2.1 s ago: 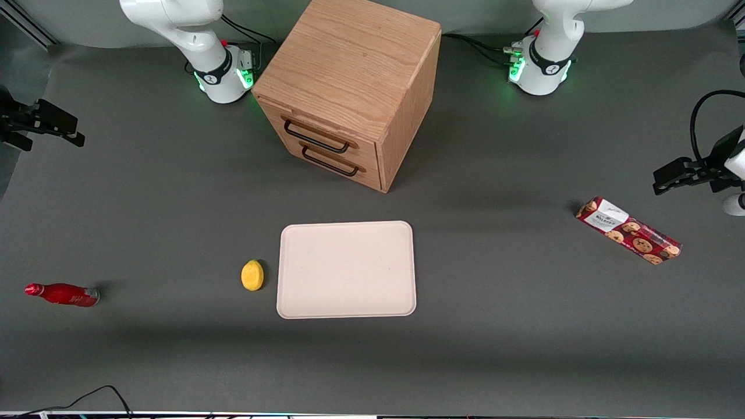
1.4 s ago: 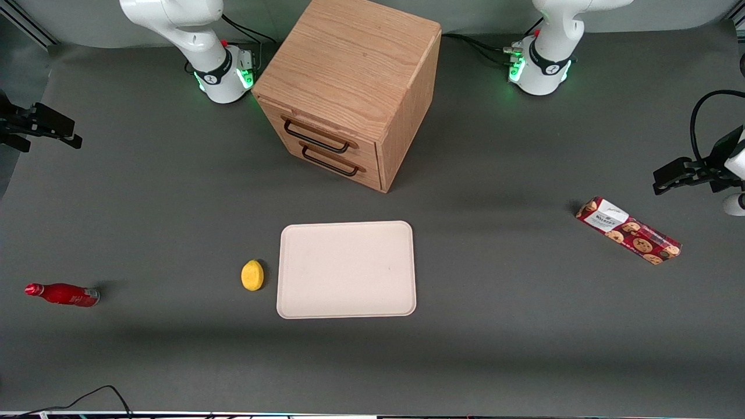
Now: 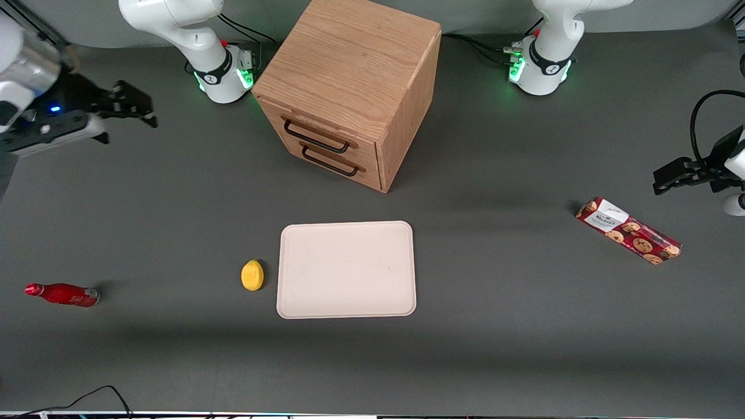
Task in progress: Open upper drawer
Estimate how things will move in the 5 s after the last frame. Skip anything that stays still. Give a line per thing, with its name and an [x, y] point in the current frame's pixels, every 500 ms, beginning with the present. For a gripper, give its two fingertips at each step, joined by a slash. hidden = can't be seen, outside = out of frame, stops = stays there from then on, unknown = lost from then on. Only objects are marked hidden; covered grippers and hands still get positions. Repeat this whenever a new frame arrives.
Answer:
gripper: [111, 139]/[155, 124] [182, 131]/[222, 107] [232, 140]/[265, 114] [251, 153]/[281, 125] [275, 164]/[297, 130] [290, 161]/[309, 129] [291, 164]/[310, 134] [294, 163]/[312, 134] [296, 166]/[314, 137] [299, 171]/[318, 143] [298, 176]/[316, 148]

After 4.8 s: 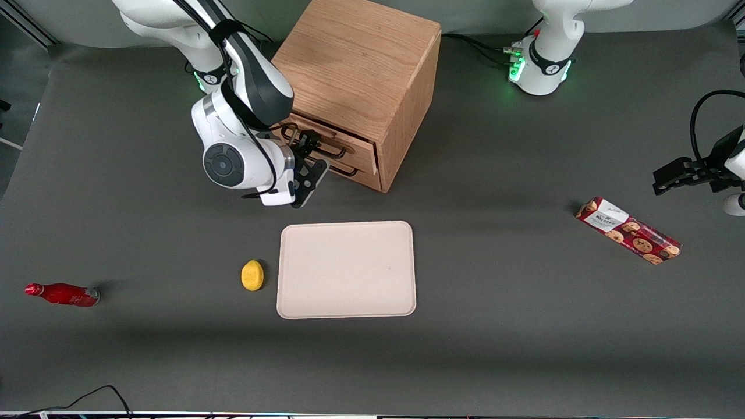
wooden upper drawer with black handle: [341, 94] [336, 103] [330, 114] [325, 121] [324, 124] [322, 128] [320, 130] [320, 132] [319, 133] [317, 136] [314, 140]
gripper: [299, 173]/[318, 145] [293, 181]/[311, 153] [283, 192]/[302, 164] [276, 198]/[296, 171] [273, 201]/[292, 174] [270, 207]/[289, 179] [266, 210]/[285, 182] [263, 211]/[282, 182] [263, 211]/[282, 182] [256, 216]/[276, 187] [250, 220]/[270, 191]

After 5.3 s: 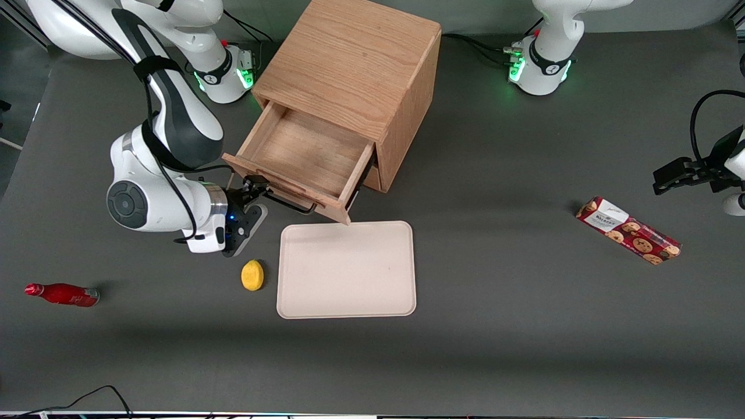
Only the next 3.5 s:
wooden upper drawer with black handle: [313, 142] [310, 148] [307, 154] [303, 161] [301, 166] stops
gripper: [249, 221]/[269, 192] [251, 226]/[271, 198] [244, 235]/[264, 206] [236, 239]/[257, 212] [229, 242]/[251, 215] [230, 244]/[252, 216] [219, 240]/[244, 207] [140, 197]/[178, 169]

